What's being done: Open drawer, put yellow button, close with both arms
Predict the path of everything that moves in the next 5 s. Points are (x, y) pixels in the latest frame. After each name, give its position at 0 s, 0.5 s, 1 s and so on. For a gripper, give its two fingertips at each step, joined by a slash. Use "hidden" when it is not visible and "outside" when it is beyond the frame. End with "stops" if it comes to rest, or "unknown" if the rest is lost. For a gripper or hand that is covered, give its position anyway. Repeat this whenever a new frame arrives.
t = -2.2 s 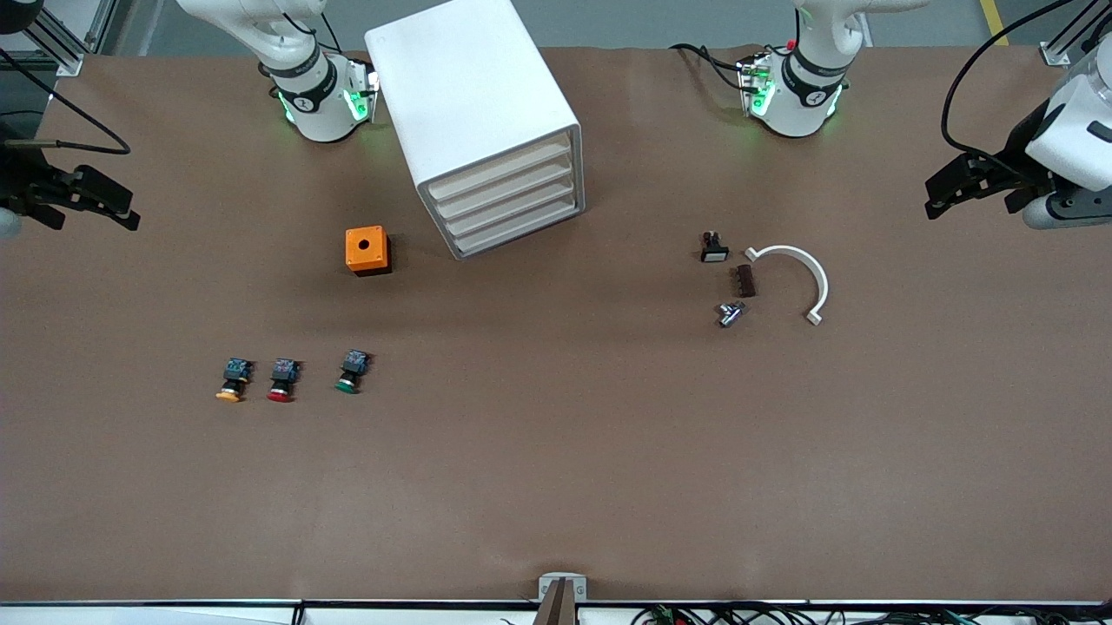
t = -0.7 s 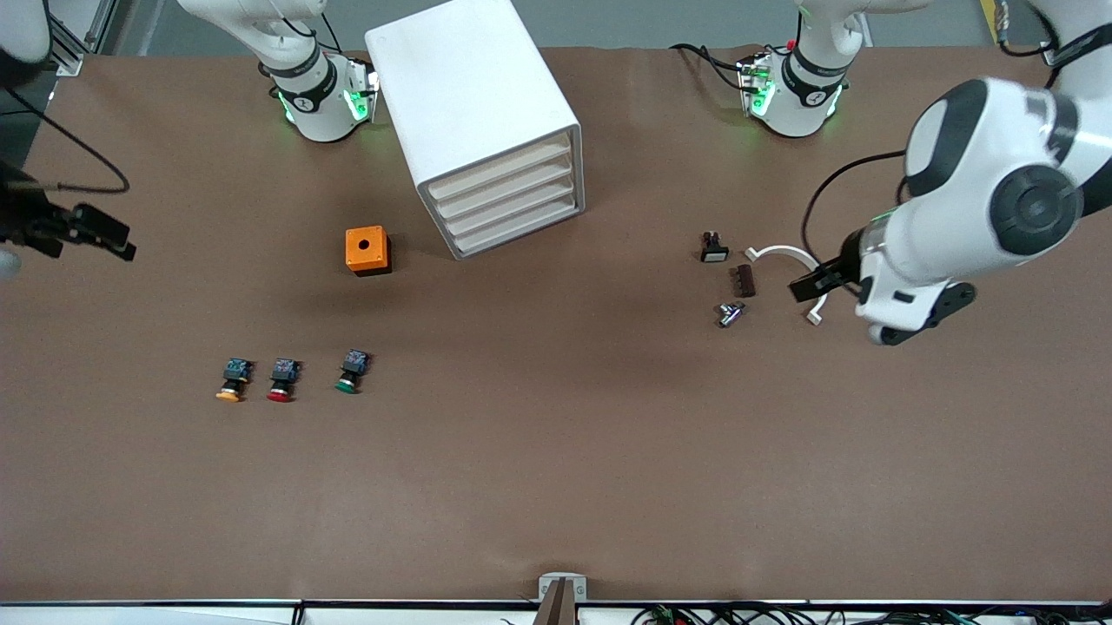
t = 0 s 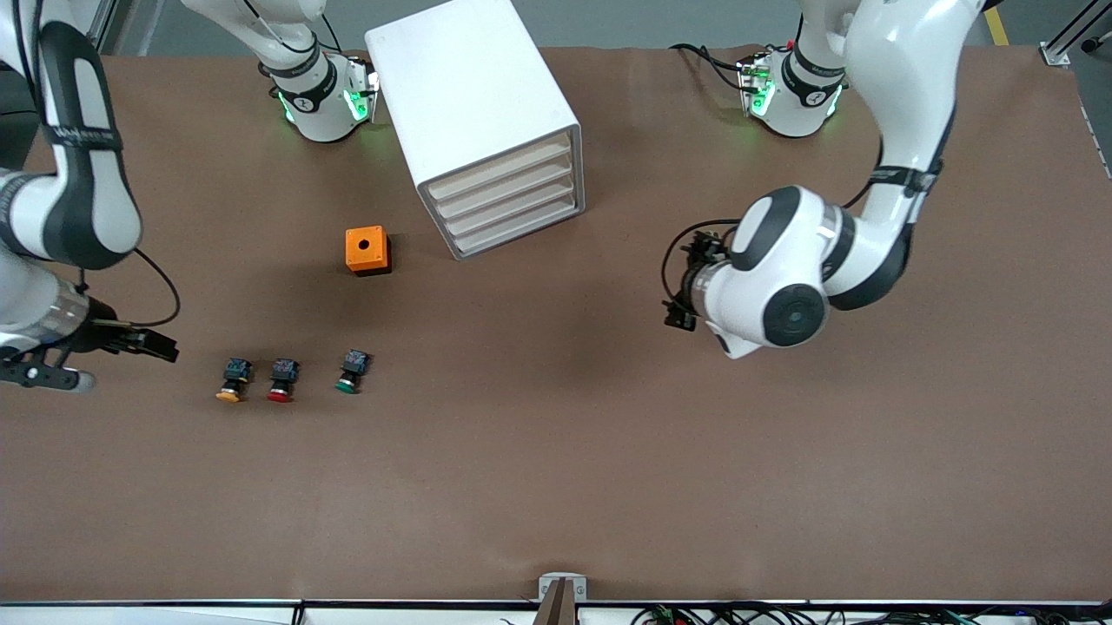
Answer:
yellow push button: (235, 380) (235, 380) (235, 380) (235, 379) (239, 361) (275, 315) (347, 276) (420, 251) (492, 226) (526, 225) (526, 226)
white drawer: (480, 111) (480, 111) (480, 111) (480, 111) (480, 111) (487, 130) (500, 162) (507, 181) (515, 199) stops
robot's left gripper: (666, 299)/(682, 249) (598, 263)/(597, 216) (559, 233)/(550, 203) (526, 199)/(517, 176) (507, 176)/(502, 163) (505, 172)/(503, 166) (539, 240)/(538, 235) (545, 271)/(541, 257) (583, 318)/(576, 277) (660, 348)/(658, 301) (665, 341)/(676, 291)
robot's right gripper: (121, 349)/(173, 357) (187, 371)/(232, 379) (212, 371)/(254, 379) (224, 374)/(248, 378) (227, 356)/(247, 362) (278, 298)/(296, 311) (363, 251)/(381, 268) (463, 205)/(478, 223) (515, 205)/(528, 223) (521, 193)/(546, 228) (453, 226)/(496, 258)

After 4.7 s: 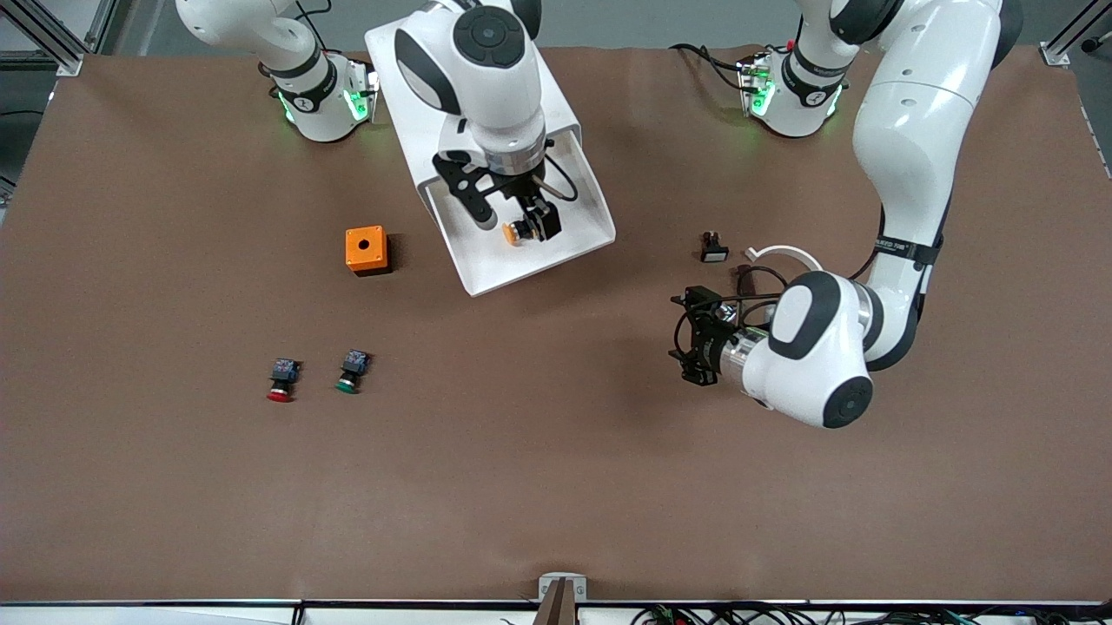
yellow push button: (526, 226) (526, 226) (526, 226) (508, 185) hidden hidden hidden hidden hidden hidden hidden
white drawer: (518, 207) (518, 207) (518, 207) (501, 164) (482, 118) stops
robot's left gripper: (673, 348)/(674, 299) (641, 325)/(665, 281) (568, 290)/(610, 263) (521, 243)/(567, 226) (500, 204)/(544, 188) (509, 220)/(553, 203) (637, 325)/(680, 293) (779, 356)/(829, 323) (852, 322)/(913, 294) (932, 232)/(1001, 215) (926, 182)/(997, 176)
robot's right gripper: (511, 197)/(543, 236) (371, 255)/(422, 281) (188, 285)/(250, 289) (109, 252)/(172, 253) (96, 253)/(161, 254) (77, 250)/(145, 252) (78, 238)/(145, 239) (81, 224)/(147, 225) (71, 226)/(138, 227) (63, 227)/(131, 229) (61, 228)/(130, 229)

